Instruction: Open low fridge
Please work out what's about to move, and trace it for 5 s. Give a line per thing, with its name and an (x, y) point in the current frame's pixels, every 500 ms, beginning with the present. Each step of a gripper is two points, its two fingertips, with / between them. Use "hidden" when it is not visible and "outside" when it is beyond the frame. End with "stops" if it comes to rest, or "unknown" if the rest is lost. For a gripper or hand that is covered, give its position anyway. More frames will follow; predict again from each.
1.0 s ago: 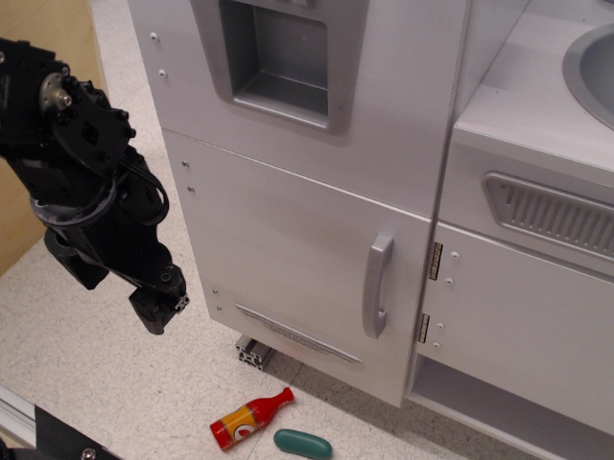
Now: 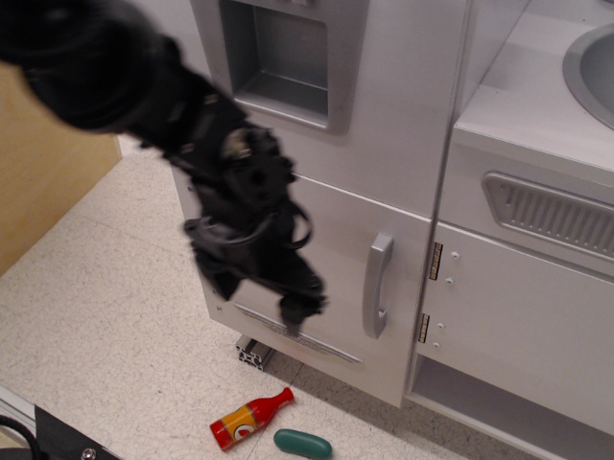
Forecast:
white lower fridge door with gray handle: (301, 266) (301, 266) (301, 266) (297, 273) (282, 289) (274, 297) (272, 298) (267, 302) (242, 322) (181, 343) (126, 336)
black two-finger gripper: (226, 299)/(293, 333) (306, 275)/(372, 302) (341, 266)/(390, 285) (339, 284)/(371, 297) (308, 317)/(328, 327) (294, 288)/(343, 315) (330, 229)/(399, 255) (333, 259)/(399, 290) (284, 310)/(345, 344) (194, 330)/(247, 372) (119, 331)/(166, 378)

